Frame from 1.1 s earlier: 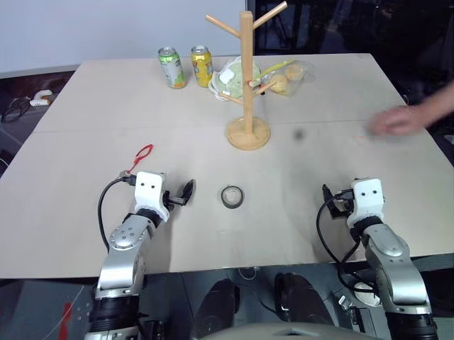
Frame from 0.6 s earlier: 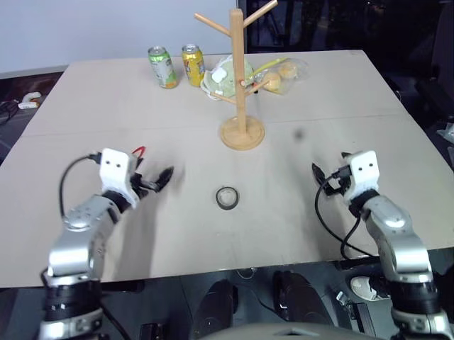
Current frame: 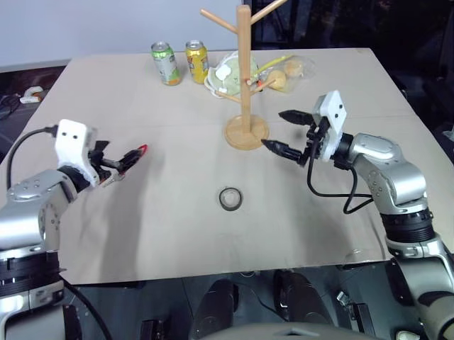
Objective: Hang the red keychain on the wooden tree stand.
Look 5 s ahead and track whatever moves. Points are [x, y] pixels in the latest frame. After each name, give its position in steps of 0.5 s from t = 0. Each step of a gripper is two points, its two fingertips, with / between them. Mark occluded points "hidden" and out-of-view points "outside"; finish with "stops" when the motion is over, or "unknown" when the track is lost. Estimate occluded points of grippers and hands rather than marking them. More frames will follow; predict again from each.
black tape roll: [231, 198] [231, 198] [231, 198] [232, 199] [224, 176] [143, 133] [54, 136] [77, 159] stops
left gripper: [109, 142]/[144, 149] [172, 159]/[184, 186] [218, 182]/[213, 222] [232, 196]/[227, 220] [227, 181]/[227, 185] [144, 133]/[146, 136] [49, 127]/[57, 127] [77, 144]/[95, 144] [108, 134]/[135, 146] [118, 159]/[143, 167] [129, 160]/[142, 164]
right gripper: [261, 140]/[278, 114] [259, 179]/[267, 147] [266, 202]/[270, 167] [282, 201]/[293, 165] [281, 191]/[294, 157] [265, 172]/[279, 137] [247, 156]/[263, 119] [245, 155]/[261, 118] [249, 162]/[264, 126] [250, 159]/[267, 124] [254, 160]/[270, 125]

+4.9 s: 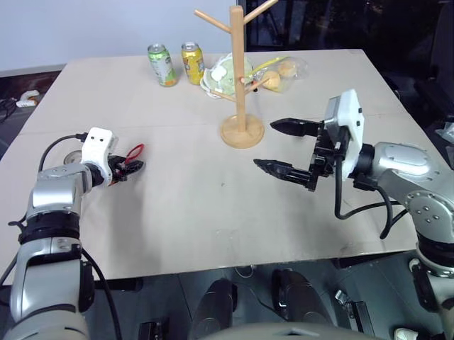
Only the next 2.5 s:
red keychain with key: [126, 164] [125, 168] [212, 112] [225, 105] [238, 98] [248, 91]
left gripper: [128, 159]/[144, 163] [130, 166]/[132, 169] [204, 109]/[208, 113] [219, 101]/[222, 104] [233, 92]/[236, 96] [243, 84]/[246, 89]
right gripper: [253, 160]/[270, 125] [255, 161]/[272, 125] [268, 142]/[290, 111] [271, 135]/[296, 104] [274, 127]/[302, 98] [277, 123]/[306, 93]

